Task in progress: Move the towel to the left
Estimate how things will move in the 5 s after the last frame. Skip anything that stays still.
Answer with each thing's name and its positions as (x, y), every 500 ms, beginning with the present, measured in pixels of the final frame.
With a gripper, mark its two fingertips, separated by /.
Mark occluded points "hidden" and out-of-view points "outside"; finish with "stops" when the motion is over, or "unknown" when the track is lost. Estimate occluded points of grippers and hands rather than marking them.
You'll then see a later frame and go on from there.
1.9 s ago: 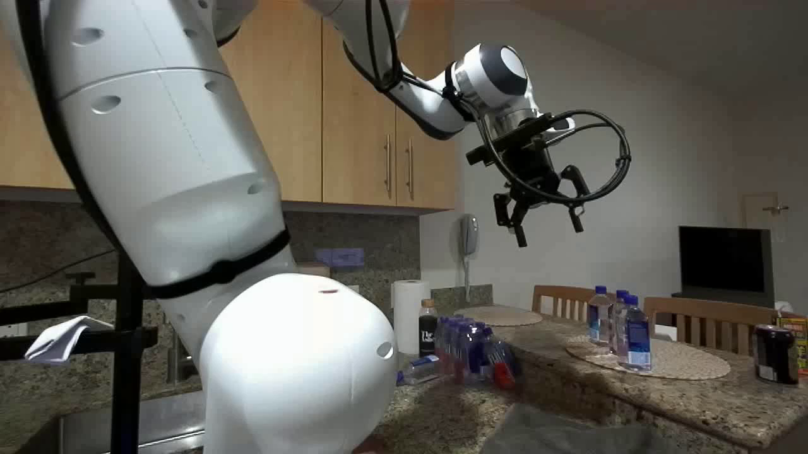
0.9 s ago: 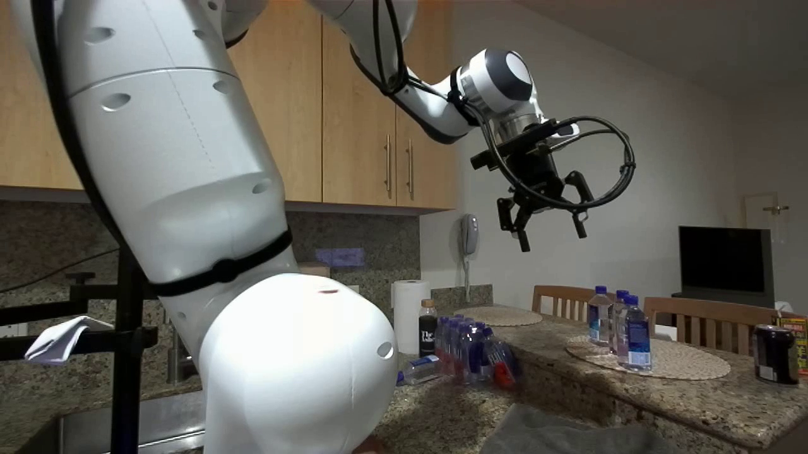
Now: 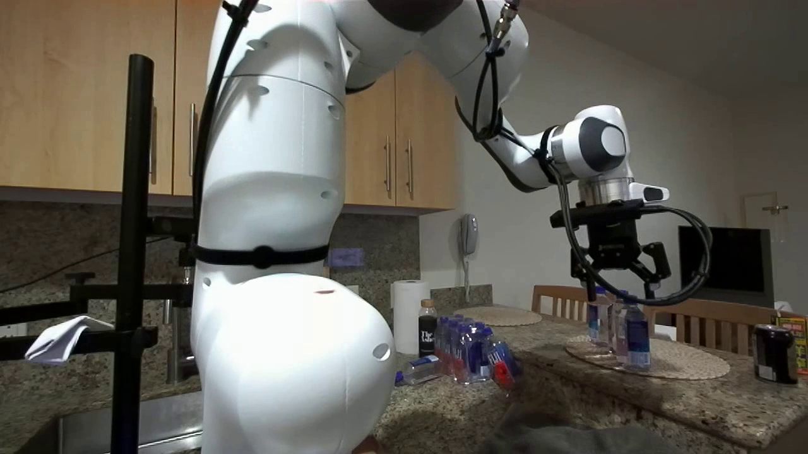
gripper: (649, 305)/(595, 302) (646, 305)/(593, 302) (650, 332)/(597, 324) (669, 384)/(617, 367) (690, 411)/(637, 393) (694, 420)/(640, 401) (704, 447)/(646, 426) outside/(642, 443) outside/(635, 450) outside/(631, 449) outside

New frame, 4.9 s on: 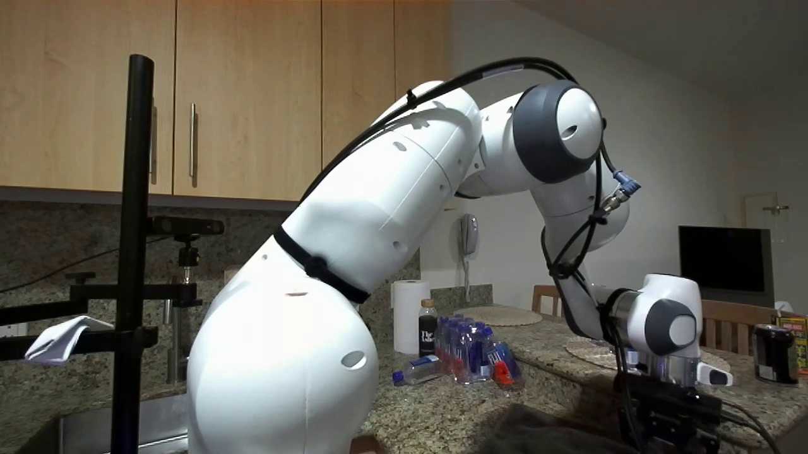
grey towel: (576, 438) (576, 438) (578, 438) (585, 436) (565, 428) (541, 422) (516, 416) (503, 401) (465, 407) stops
gripper: outside outside outside (651, 438)/(644, 434) (607, 395)/(601, 393) (571, 391)/(565, 389) (519, 386)/(515, 385) (500, 368)/(498, 366) (457, 384)/(455, 383) (454, 381)/(452, 380) (463, 379)/(461, 378)

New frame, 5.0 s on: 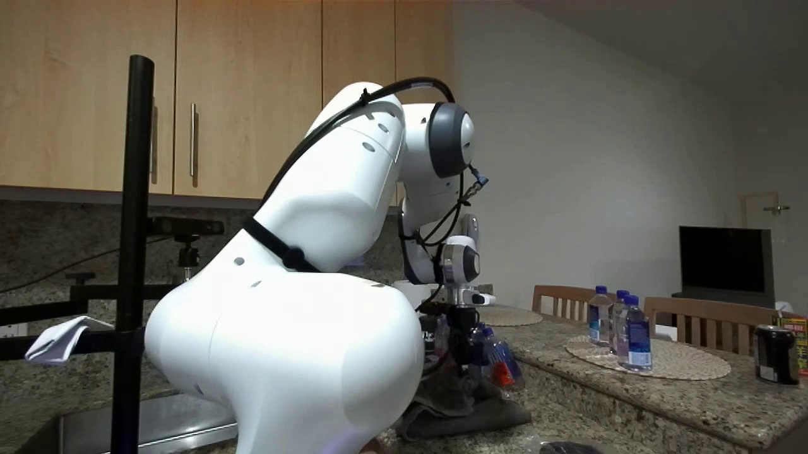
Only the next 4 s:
gripper: (463, 379)/(461, 378) (480, 375)/(479, 373) (486, 375)/(479, 370) (493, 367)/(479, 358) (487, 351)/(471, 344) (470, 324)/(454, 320) (467, 313)/(451, 312) stops

